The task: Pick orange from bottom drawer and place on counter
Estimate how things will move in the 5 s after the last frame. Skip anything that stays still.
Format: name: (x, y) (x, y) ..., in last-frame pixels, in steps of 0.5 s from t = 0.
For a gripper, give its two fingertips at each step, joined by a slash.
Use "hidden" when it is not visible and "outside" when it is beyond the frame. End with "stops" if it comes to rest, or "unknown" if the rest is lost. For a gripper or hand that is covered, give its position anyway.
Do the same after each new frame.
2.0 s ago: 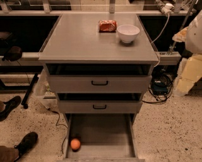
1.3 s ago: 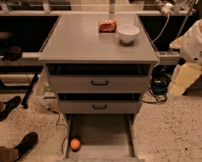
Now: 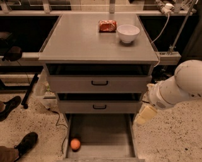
robot gripper: (135, 124)/(147, 85) (132, 126)/(143, 90) (128, 128)/(139, 94) (116, 132)/(126, 101) (105, 137)/(115, 107) (97, 142)/(106, 113) (90, 145)/(99, 116) (88, 145)/(96, 117) (86, 146)/(92, 120) (84, 148)/(88, 122) (80, 151)/(83, 125)

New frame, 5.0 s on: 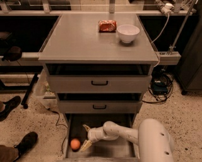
orange: (75, 144) (75, 144) (75, 144) (75, 144) (75, 143) (76, 142) (77, 142) (86, 138) (92, 134) (96, 129) (98, 124)
robot gripper: (80, 151)/(83, 125) (78, 153)/(81, 127) (75, 155)/(78, 129) (73, 155)/(75, 132) (71, 151)/(74, 134) (72, 148)/(73, 136) (73, 148)/(75, 135) (82, 144)/(84, 131) (88, 140)/(90, 127) (92, 135)/(92, 122) (95, 132)/(94, 118)

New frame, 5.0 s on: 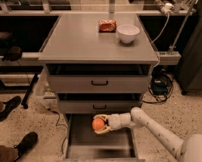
orange: (98, 124) (102, 119) (104, 117) (112, 111) (123, 101) (129, 85) (130, 69) (128, 63) (127, 60) (121, 50) (111, 40)
robot gripper: (95, 132)/(94, 118) (98, 127)/(97, 112) (99, 125)/(98, 110) (106, 119)/(107, 103) (117, 108)/(119, 92) (121, 92)/(125, 75) (122, 77)/(127, 59) (119, 70)/(124, 53) (117, 67)/(124, 50) (113, 58)/(120, 40) (103, 48)/(111, 32)

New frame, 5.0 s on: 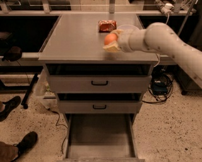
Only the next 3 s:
orange: (111, 40) (103, 40) (94, 40) (88, 39) stops
robot gripper: (103, 48)/(111, 32) (95, 47)/(103, 32) (87, 46)/(94, 31) (81, 47)/(89, 31) (79, 51)/(91, 29) (82, 53)/(96, 25) (86, 51)/(101, 22)

